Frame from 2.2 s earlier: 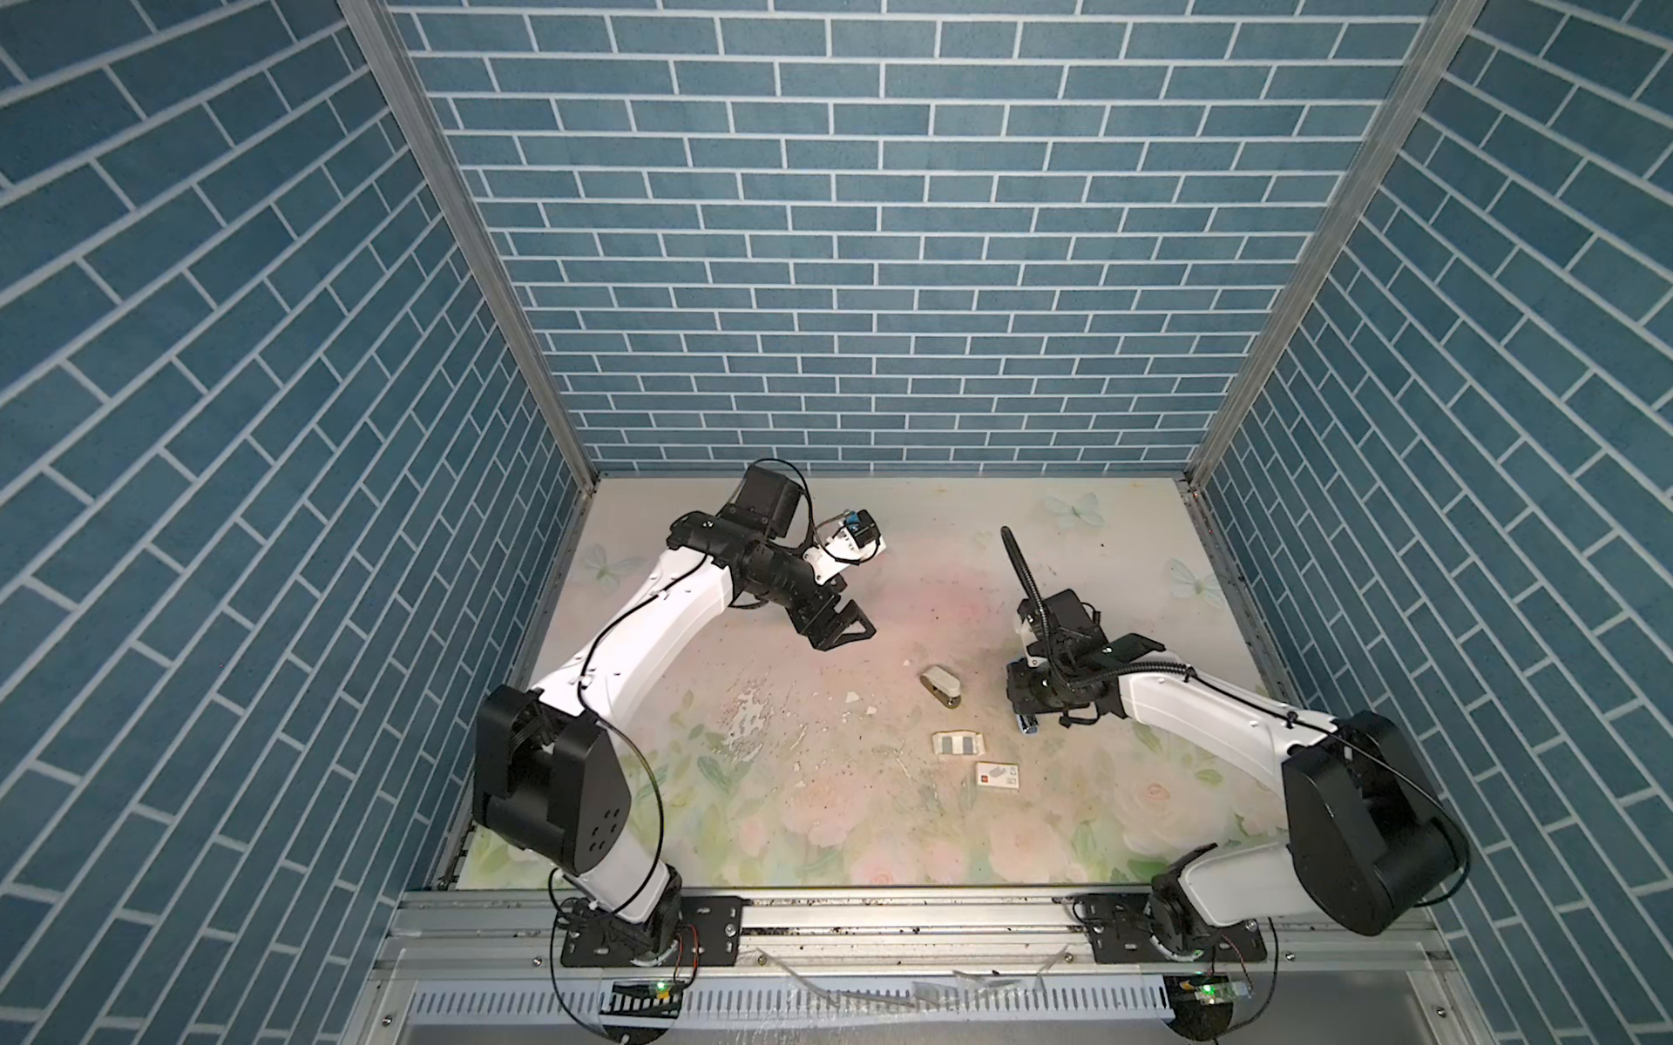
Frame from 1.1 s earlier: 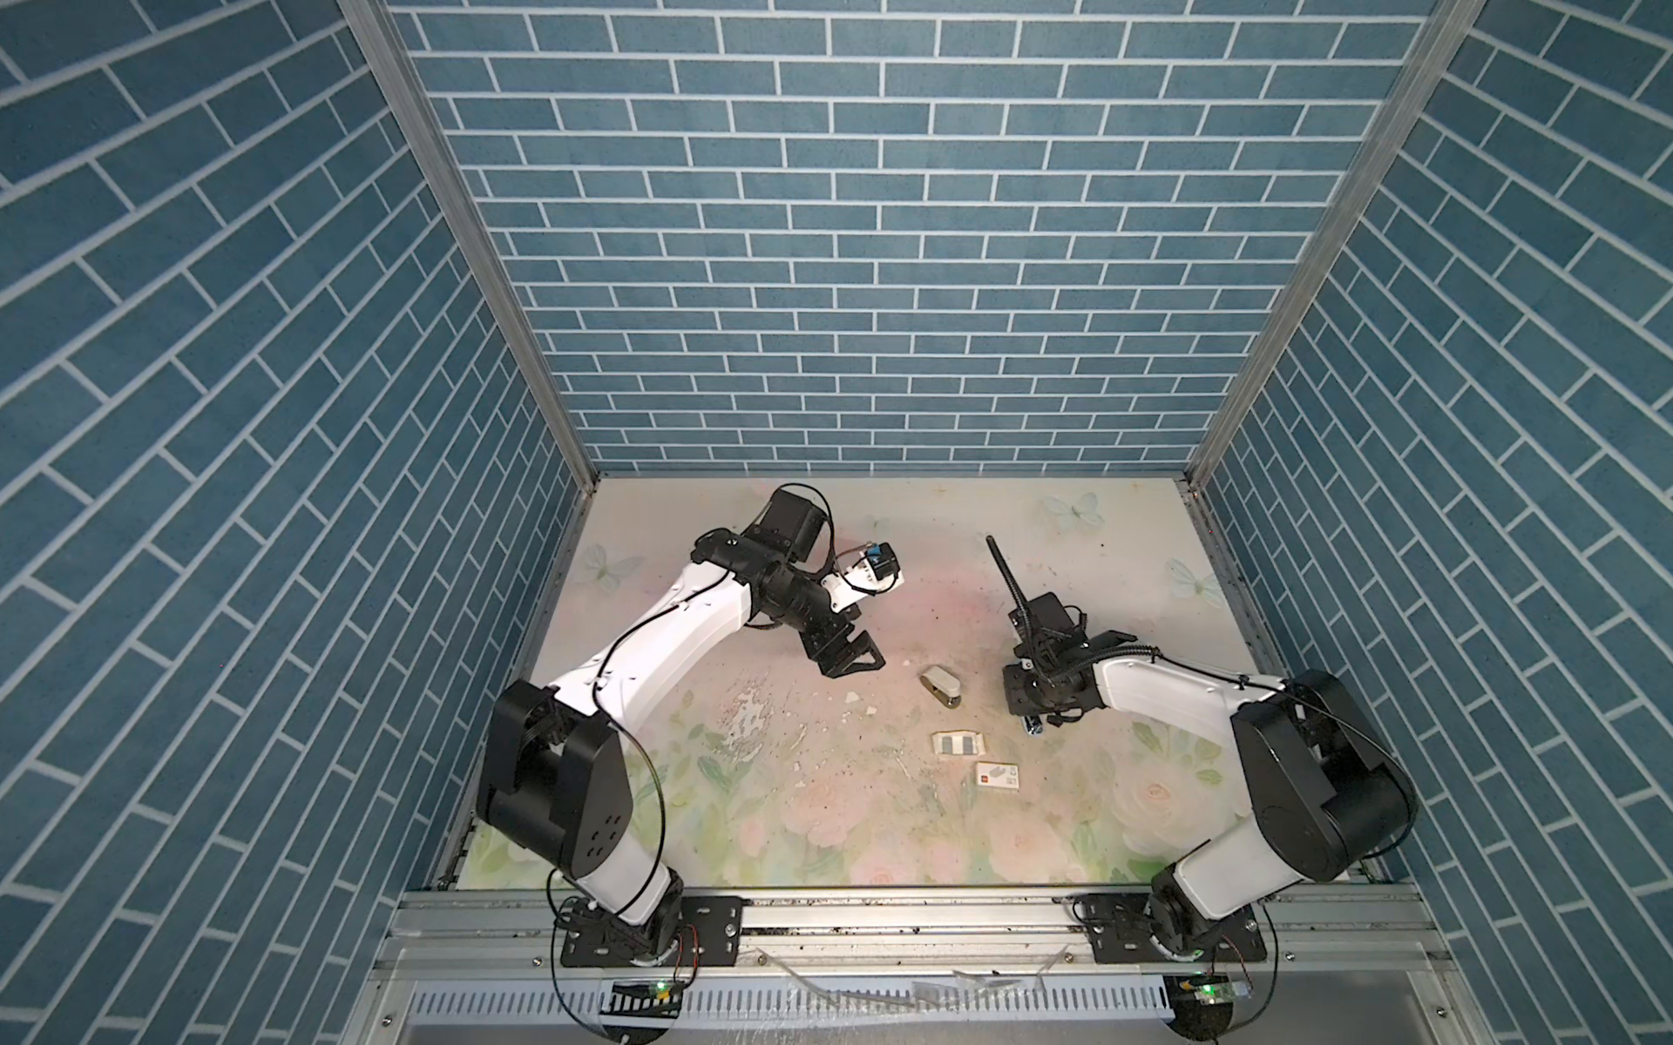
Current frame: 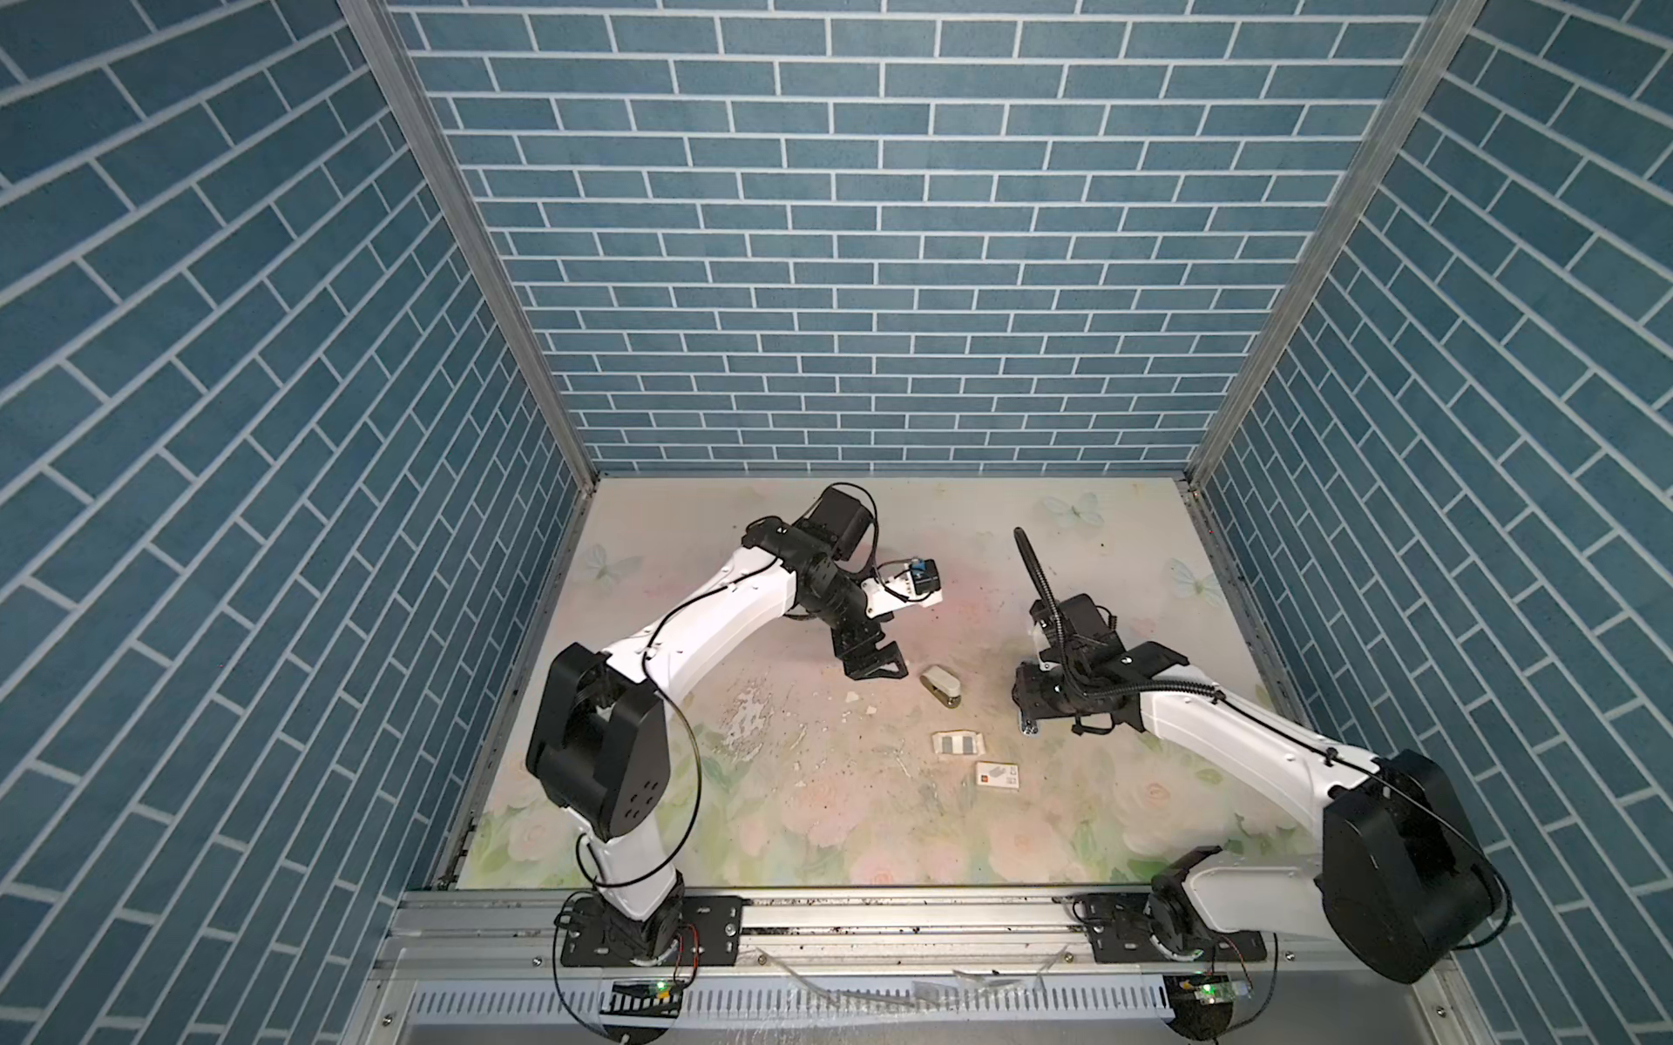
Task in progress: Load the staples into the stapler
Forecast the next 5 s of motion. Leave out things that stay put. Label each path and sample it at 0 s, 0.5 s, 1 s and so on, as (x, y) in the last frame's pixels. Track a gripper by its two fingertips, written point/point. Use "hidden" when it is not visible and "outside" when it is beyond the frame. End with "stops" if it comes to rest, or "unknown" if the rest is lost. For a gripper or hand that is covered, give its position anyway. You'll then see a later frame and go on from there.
beige stapler: (941, 684) (941, 684) (941, 684) (941, 684) (941, 684) (941, 684) (939, 688) (937, 684) (933, 671) (894, 671) (881, 687)
robot's left gripper: (891, 620)/(903, 675) (924, 623)/(927, 674) (954, 651)/(943, 700) (952, 676)/(942, 704) (954, 677)/(947, 701) (954, 676)/(948, 698) (954, 682)/(950, 699) (956, 682)/(953, 695) (952, 661)/(950, 676) (913, 655)/(914, 671) (898, 668)/(900, 684)
robot's right gripper: (1013, 696)/(1039, 694) (1040, 722)/(1062, 725) (1050, 737)/(1068, 743) (1052, 730)/(1069, 736) (1055, 732)/(1070, 737) (1053, 729)/(1068, 734) (1053, 731)/(1068, 737) (1054, 730)/(1068, 735) (1039, 716)/(1052, 721) (976, 663)/(986, 667) (924, 677)/(934, 680)

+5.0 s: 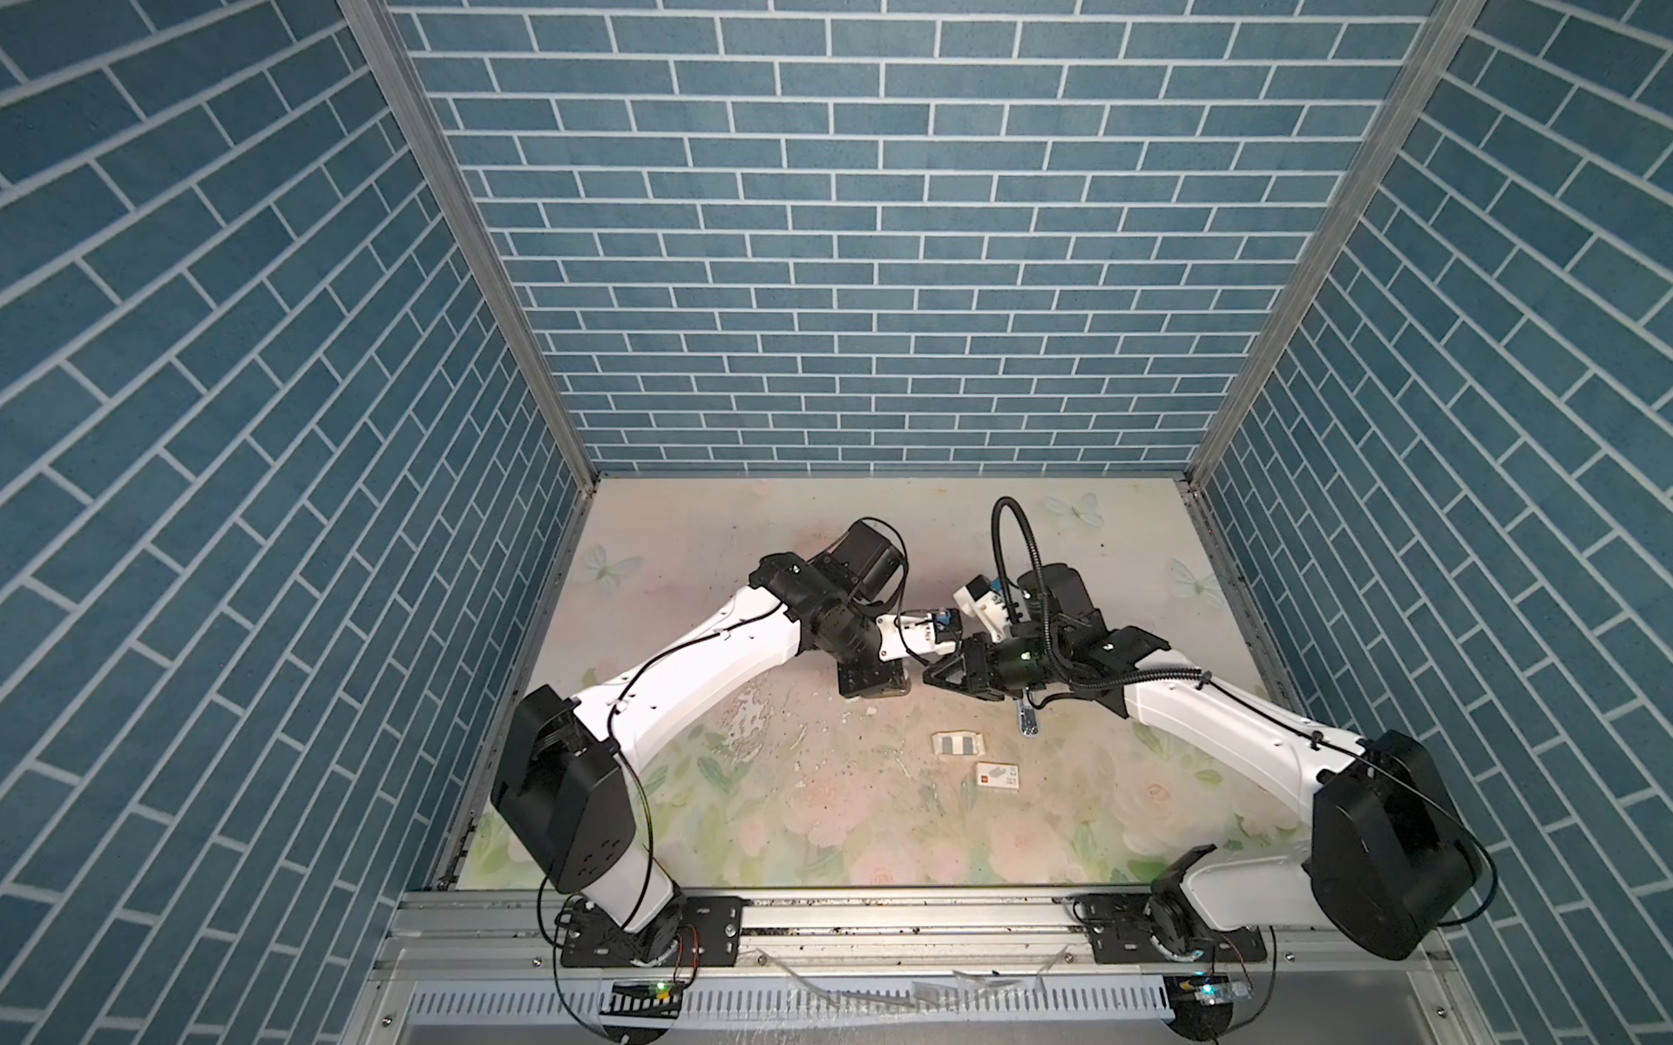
beige stapler: (881, 687) (886, 680) (890, 672) (894, 665) (894, 657) (899, 652) (922, 659) (936, 664) (936, 661) (934, 650) (927, 644)
robot's left gripper: (898, 668)/(900, 684) (900, 669)/(903, 686) (906, 655)/(909, 671) (918, 640)/(921, 655) (923, 630)/(927, 646) (929, 620)/(933, 632) (947, 625)/(949, 635) (957, 624)/(959, 631) (957, 623)/(959, 630) (926, 589)/(940, 618) (783, 534)/(825, 563)
robot's right gripper: (924, 677)/(934, 680) (912, 678)/(921, 681) (909, 681)/(918, 683) (898, 672)/(906, 675) (905, 681)/(917, 684) (932, 678)/(944, 676) (929, 676)/(939, 668) (922, 666)/(928, 657) (918, 661)/(920, 655) (917, 656)/(922, 652) (893, 650)/(905, 648)

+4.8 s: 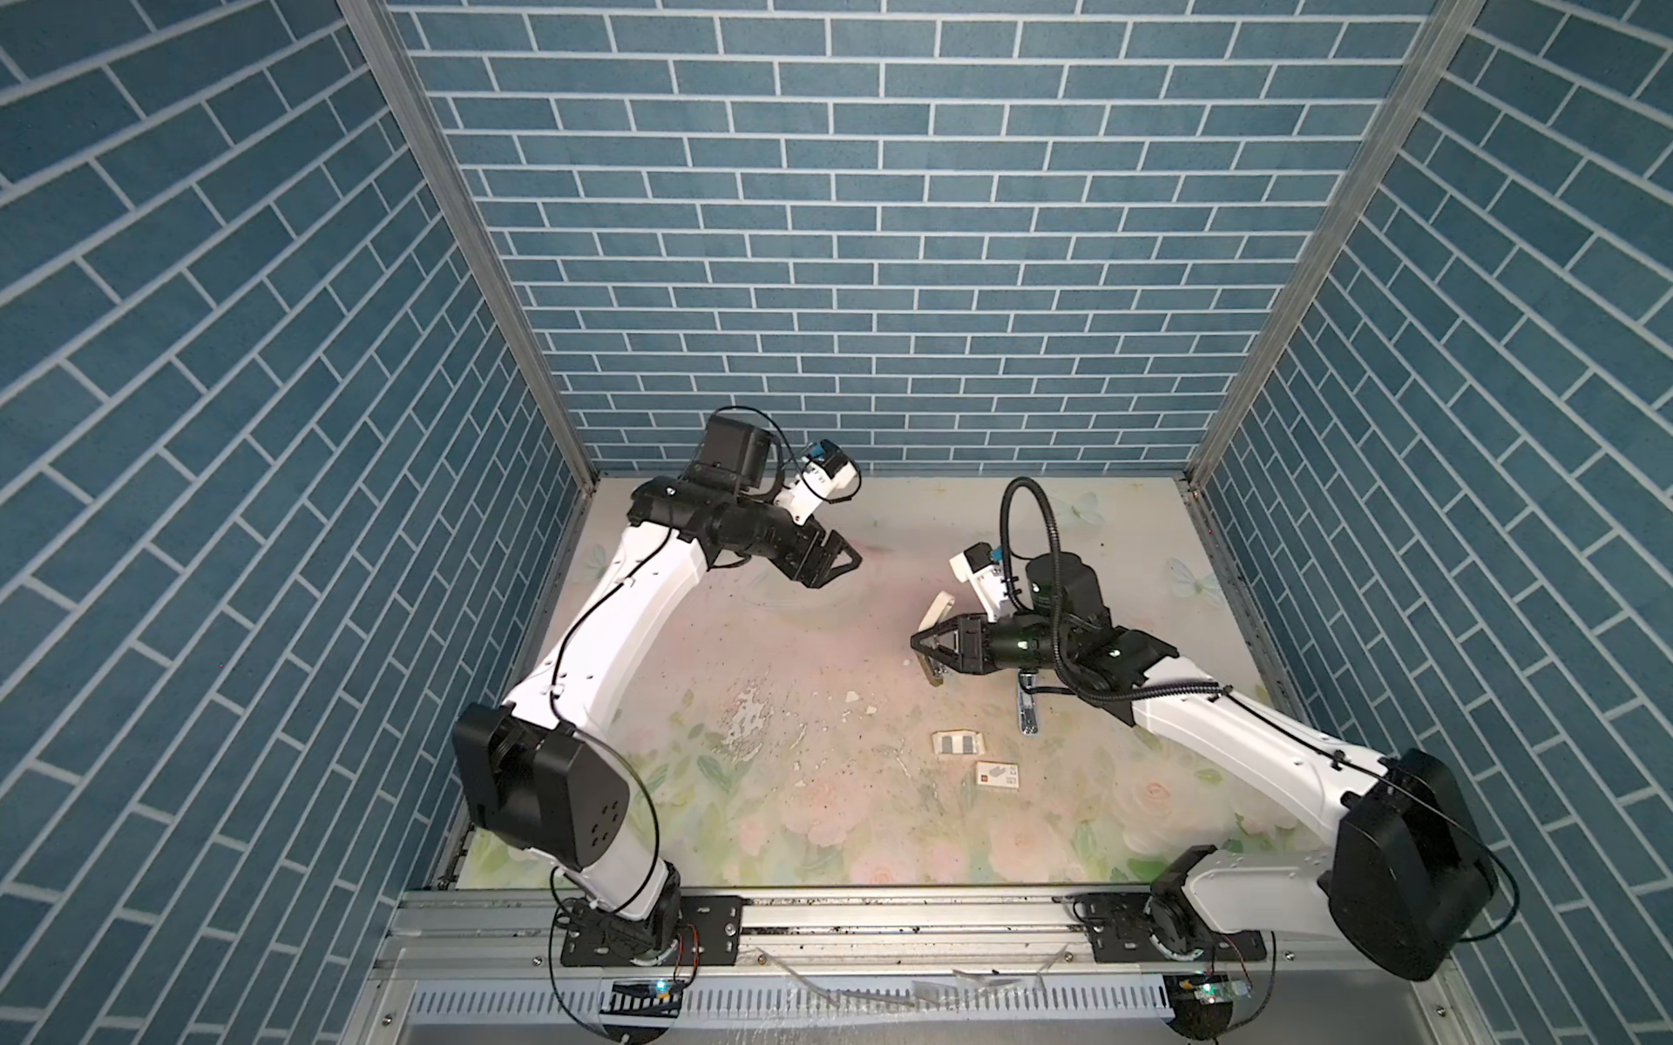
beige stapler: (931, 637) (922, 654) (913, 671) (904, 687) stops
robot's left gripper: (824, 534)/(859, 563) (768, 530)/(812, 561) (744, 518)/(795, 545) (746, 523)/(798, 550) (745, 531)/(802, 561) (738, 530)/(800, 561) (741, 532)/(802, 566) (762, 543)/(817, 578) stops
robot's right gripper: (912, 643)/(921, 641) (880, 675)/(894, 671) (896, 684)/(912, 680) (891, 688)/(908, 685) (888, 692)/(910, 687) (890, 689)/(915, 683) (939, 703)/(954, 701) (953, 722)/(964, 722) (946, 735)/(959, 735) stops

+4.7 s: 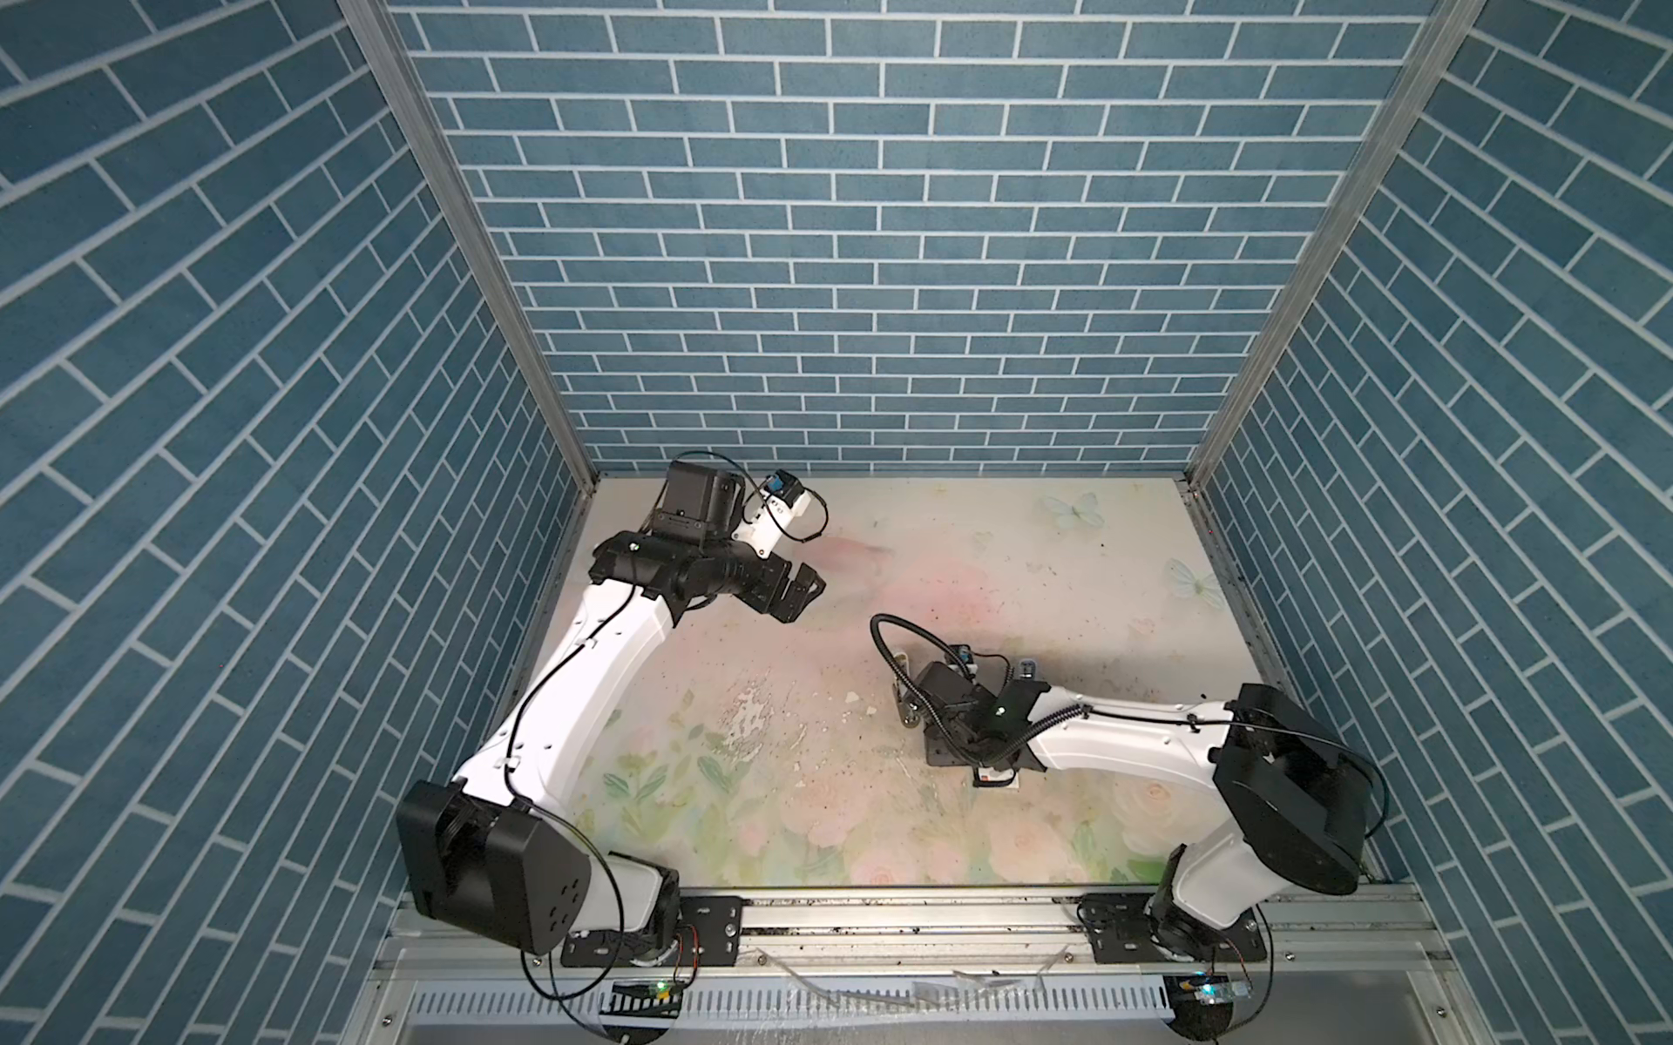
robot's right gripper: (940, 738)/(952, 738) (940, 741)/(952, 740) (940, 744)/(952, 743) (939, 743)/(952, 742) (943, 741)/(950, 740) (944, 736)/(951, 735) (944, 721)/(951, 720) (909, 689)/(916, 688) stops

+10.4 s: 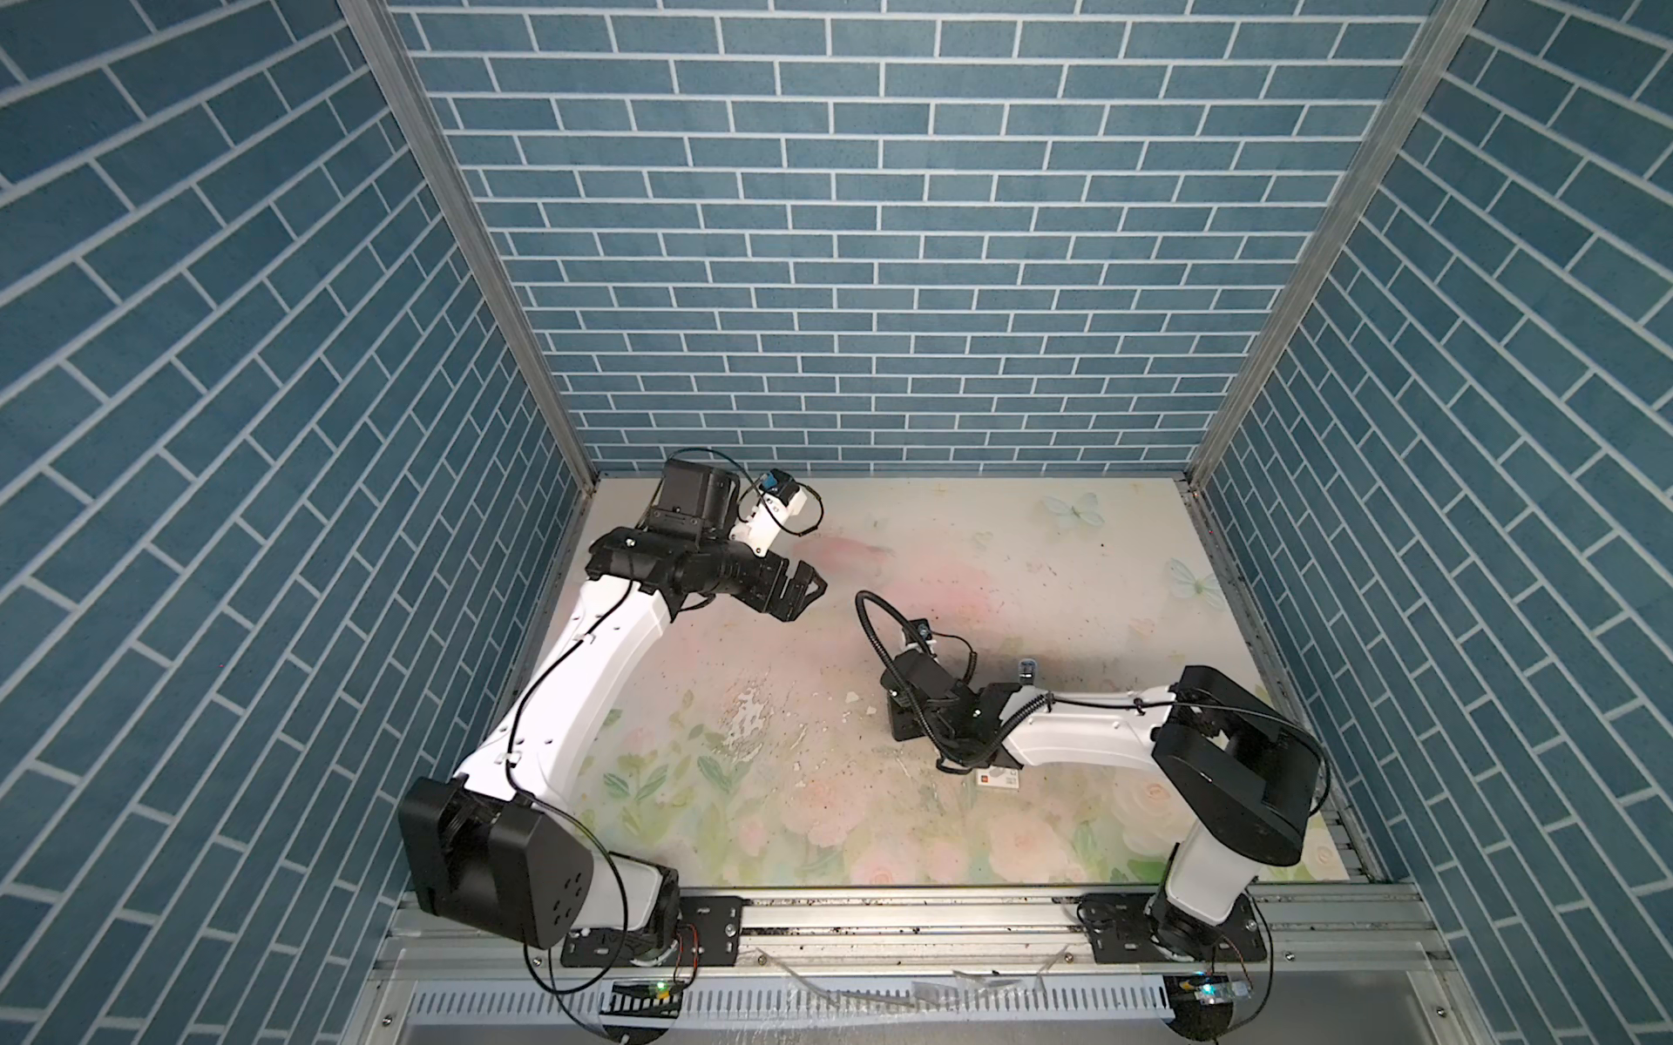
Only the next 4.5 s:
robot's right gripper: (902, 693)/(908, 692) (902, 693)/(908, 692) (902, 693)/(908, 692) (903, 694)/(908, 692) (904, 695)/(910, 694) (903, 698)/(909, 696) (903, 701)/(911, 699) (903, 704)/(915, 702) (897, 688)/(913, 684) (950, 699)/(964, 697)

